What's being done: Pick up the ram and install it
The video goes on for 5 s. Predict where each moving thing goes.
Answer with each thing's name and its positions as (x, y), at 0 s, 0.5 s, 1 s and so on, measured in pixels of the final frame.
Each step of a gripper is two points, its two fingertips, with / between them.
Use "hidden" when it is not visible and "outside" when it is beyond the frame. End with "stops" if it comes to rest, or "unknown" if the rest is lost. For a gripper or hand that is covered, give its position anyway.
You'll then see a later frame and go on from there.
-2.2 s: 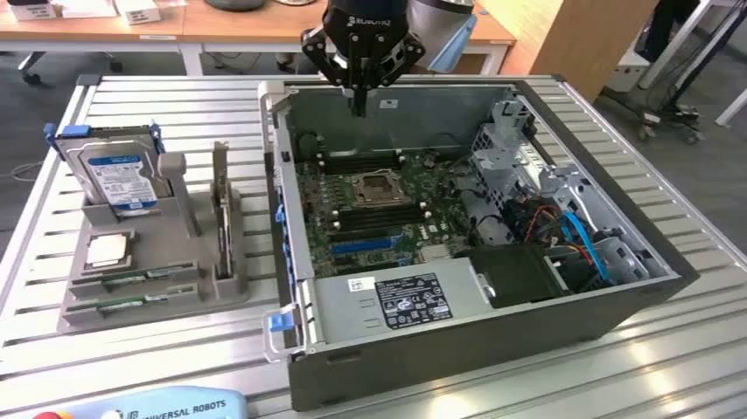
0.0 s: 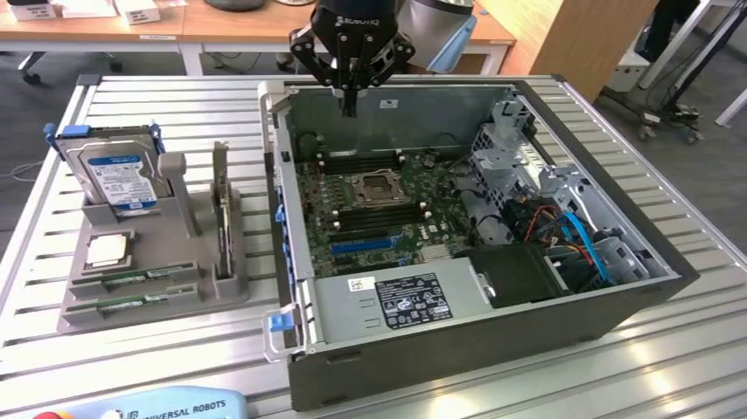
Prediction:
gripper: (348, 112)/(348, 112) (345, 112)/(345, 112) (342, 113)/(342, 113) (339, 113)/(339, 113) (337, 113)/(336, 113) (334, 113)/(334, 113) (331, 113)/(331, 113) (328, 113)/(328, 113) (326, 113)/(326, 113) stops

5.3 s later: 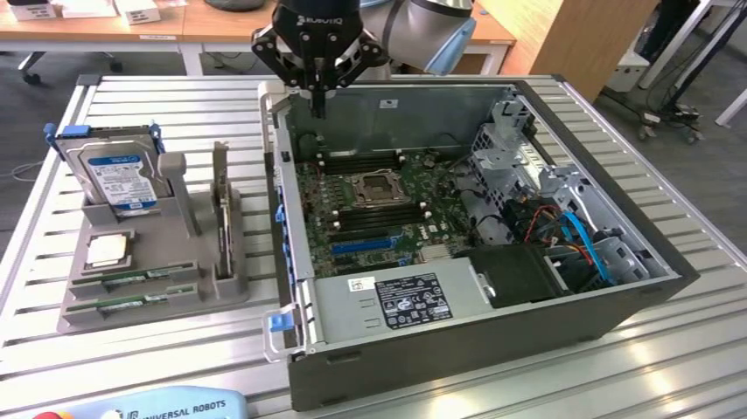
gripper: (318, 113)/(318, 113) (315, 114)/(314, 114) (311, 114)/(311, 114) (308, 114)/(307, 114) (304, 114)/(304, 114) (301, 114)/(301, 114) (297, 114)/(297, 114) (294, 114)/(294, 114) (291, 114)/(291, 114) (288, 115)/(288, 115) (284, 115)/(284, 115)

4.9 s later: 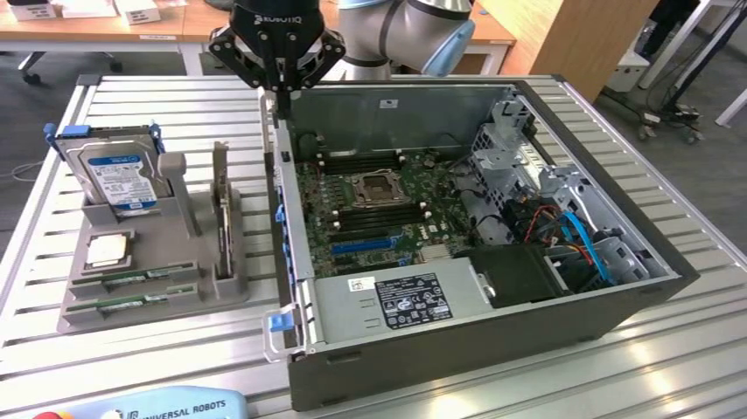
gripper: (285, 115)/(285, 115) (282, 115)/(282, 115) (279, 115)/(279, 115) (276, 115)/(276, 115) (274, 115)/(273, 115) (272, 115)/(271, 115) (269, 115)/(269, 115) (267, 116)/(266, 116) (264, 116)/(264, 116) (260, 116)/(260, 116) (255, 116)/(255, 116)

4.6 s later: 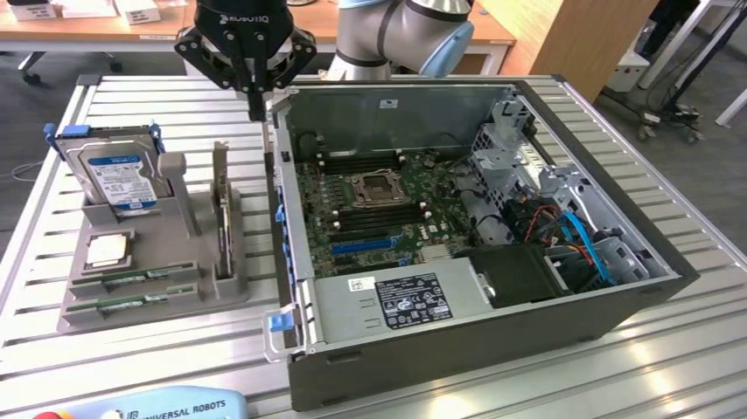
gripper: (259, 116)/(259, 116) (254, 116)/(254, 116) (250, 116)/(249, 116) (246, 116)/(245, 116) (242, 117)/(242, 117) (239, 117)/(239, 117) (235, 117)/(235, 117) (233, 117)/(232, 117) (228, 117)/(227, 117) (223, 118)/(222, 118) (218, 118)/(218, 118)

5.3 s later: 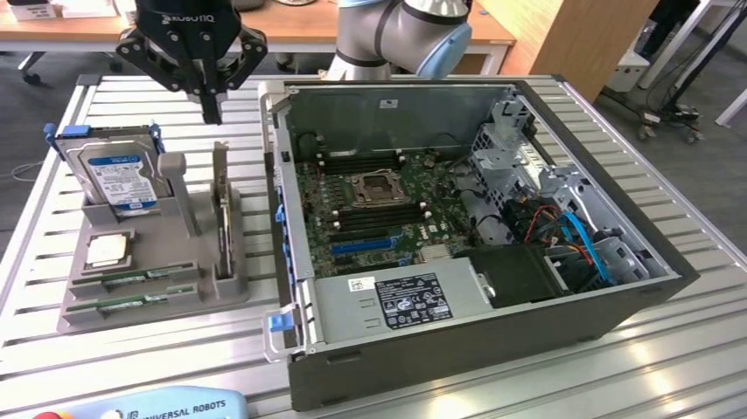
gripper: (215, 118)/(215, 118) (210, 118)/(210, 118) (205, 119)/(205, 119) (200, 119)/(199, 119) (194, 119)/(194, 119) (189, 120)/(189, 120) (181, 121)/(181, 121) (174, 121)/(173, 121) (166, 122)/(166, 122) (159, 123)/(159, 123) (152, 124)/(152, 124)

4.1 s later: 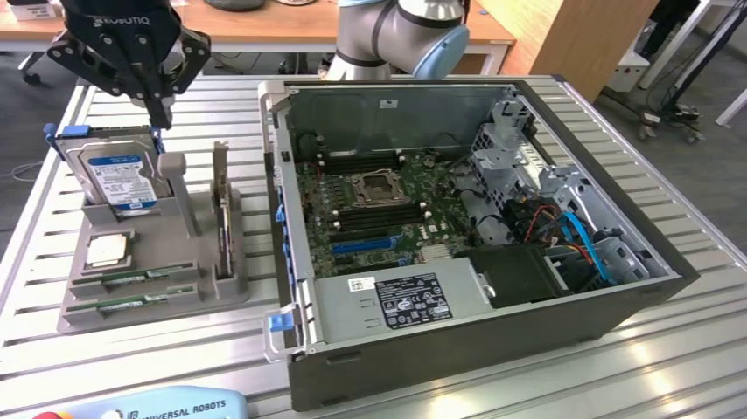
gripper: (164, 122)/(164, 122) (158, 123)/(158, 123) (151, 124)/(151, 124) (143, 125)/(143, 125) (137, 126)/(137, 126) (132, 127)/(131, 127) (125, 128)/(125, 128) (122, 129)/(122, 129) (122, 129)/(122, 129) (121, 131)/(121, 131) (120, 135)/(120, 135)

